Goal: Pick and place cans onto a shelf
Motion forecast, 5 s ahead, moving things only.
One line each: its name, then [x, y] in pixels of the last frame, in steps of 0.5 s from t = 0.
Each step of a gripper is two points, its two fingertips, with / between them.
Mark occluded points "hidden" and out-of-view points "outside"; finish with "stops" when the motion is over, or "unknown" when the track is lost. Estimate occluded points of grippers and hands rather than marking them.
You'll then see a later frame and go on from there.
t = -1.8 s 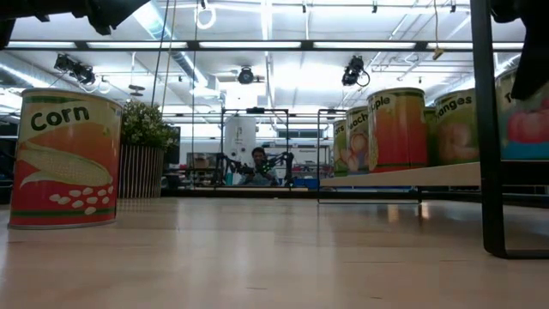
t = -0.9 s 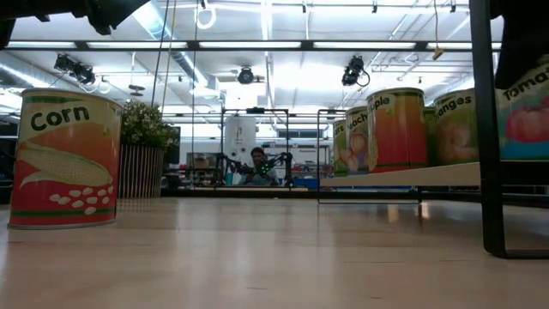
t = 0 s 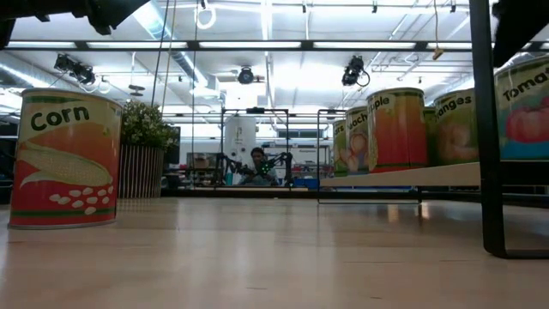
corn can: [66, 159] [66, 159] [66, 159] [66, 159] [66, 159] [66, 159] [66, 159] [66, 159] [66, 159] [66, 159] [95, 159]
robot's left gripper: outside outside outside outside outside outside outside [156, 6]/outside [154, 30]/outside [91, 106]/[65, 59] [58, 160]/[44, 134]
robot's right gripper: [499, 42]/[495, 66] outside outside outside outside [482, 62]/[485, 73] [468, 85]/[472, 82] outside/[323, 5] [235, 1]/[238, 28] [212, 60]/[206, 71] [212, 78]/[206, 81]

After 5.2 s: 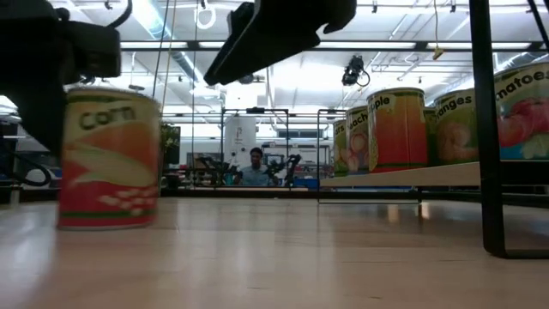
corn can: [110, 159] [170, 158] [186, 158] [192, 156] [213, 156] [234, 156] [260, 159] [276, 161] [285, 162] [298, 163] [298, 163]
robot's left gripper: [84, 170]/[74, 146] [167, 173]/[172, 153] [197, 181]/[203, 173] [164, 161]/[126, 136] [190, 164]/[155, 142] [188, 163]/[137, 126] [227, 129]/[223, 103] [220, 159]/[199, 134] [240, 149]/[248, 133] [238, 139]/[241, 117] [221, 127]/[218, 97]
robot's right gripper: [219, 79]/[209, 81] [236, 93]/[222, 90] [249, 99]/[236, 99] [271, 76]/[256, 83] [308, 80]/[279, 90] [322, 83]/[289, 92] [283, 63]/[265, 74] [272, 18]/[254, 47] [265, 44]/[249, 68] [284, 92]/[265, 103] [294, 97]/[270, 110]

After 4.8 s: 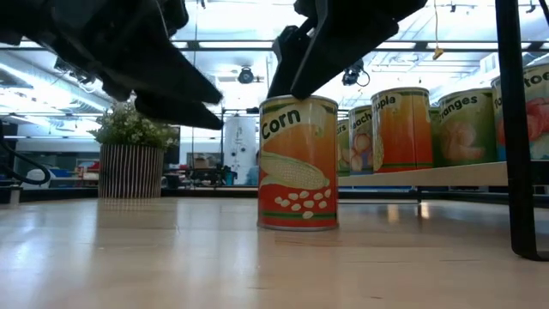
corn can: [298, 163] [298, 163] [297, 161] [337, 31] [457, 17] [492, 57] [506, 90] [509, 94] [509, 94] [527, 94] [534, 94]
robot's left gripper: [223, 127]/[221, 102] [223, 130]/[222, 104] [221, 134]/[220, 109] [218, 138]/[215, 113] [226, 132]/[227, 106] [240, 120]/[242, 90] [241, 119]/[243, 87] [242, 120]/[246, 89] [243, 119]/[244, 92] stops
robot's right gripper: [292, 96]/[268, 108] [300, 122]/[272, 130] [297, 136]/[275, 138] outside/[311, 31] outside/[419, 21] [499, 22]/[439, 62] [516, 33]/[450, 73] [458, 4]/[414, 48] [393, 44]/[374, 70] [417, 90]/[387, 100] [424, 62]/[388, 86]

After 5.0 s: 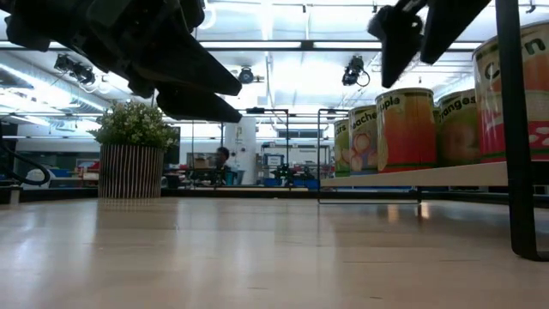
corn can: [534, 94] [534, 94] [539, 94] [547, 94] [547, 94] hidden hidden hidden hidden hidden hidden
robot's left gripper: [242, 118]/[241, 90] [242, 117]/[241, 91] [243, 117]/[241, 93] [243, 117]/[239, 91] [243, 118]/[240, 92] [244, 118]/[241, 93] [243, 118]/[232, 89] [242, 119]/[226, 87] [241, 120]/[226, 86] [191, 166]/[159, 127] [62, 79]/outside
robot's right gripper: [424, 62]/[388, 86] [406, 74]/[348, 75] [464, 80]/[384, 82] [491, 84]/[410, 84] [481, 43]/[395, 65] [525, 52]/[435, 81] [537, 56]/[445, 85] outside/[448, 77] outside/[473, 83] [473, 31]/[404, 71] [429, 53]/[375, 73]

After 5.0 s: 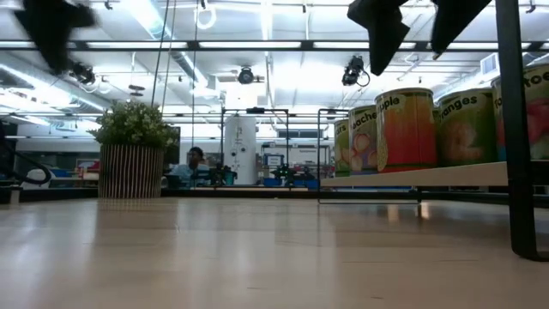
blue cherries can: hidden hidden hidden hidden hidden hidden hidden hidden [262, 134] [290, 152] [307, 167]
robot's left gripper: [62, 79]/outside outside outside outside outside outside outside [237, 123]/[221, 95] [275, 139]/[253, 125] [304, 147]/[279, 138] [303, 129]/[285, 132]
robot's right gripper: [429, 53]/[375, 73] [359, 82]/[328, 84] [336, 85]/[310, 91] [330, 84]/[306, 89] [333, 84]/[310, 91] [357, 53]/[330, 70] outside/[377, 6] outside/[400, 28] outside/[392, 8] outside/[391, 8] outside/[383, 3]

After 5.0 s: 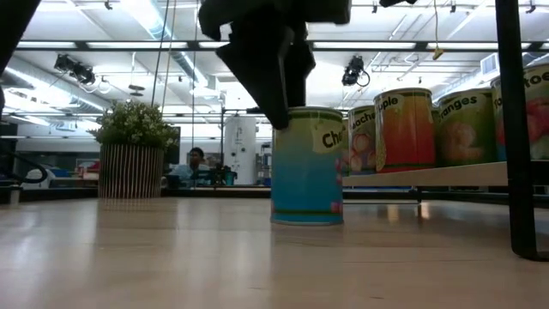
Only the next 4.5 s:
blue cherries can: [307, 167] [307, 167] [307, 167] [307, 167] [309, 167] [318, 160] [359, 102] [396, 76] [418, 92] [440, 108]
robot's left gripper: [303, 129]/[285, 132] [255, 115]/[238, 120] [231, 108]/[226, 96] [217, 116]/[211, 98] [196, 122]/[185, 105] [194, 124]/[185, 103] [195, 124]/[186, 104] [196, 124]/[187, 104] [198, 121]/[189, 99] [200, 118]/[191, 93]
robot's right gripper: outside/[383, 3] outside/[369, 15] [330, 26]/[310, 47] [300, 72]/[280, 84] [293, 127]/[274, 130] [305, 141]/[290, 145] [333, 53]/[309, 76] [432, 50]/[383, 72] [450, 83]/[401, 96] [450, 59]/[403, 77]

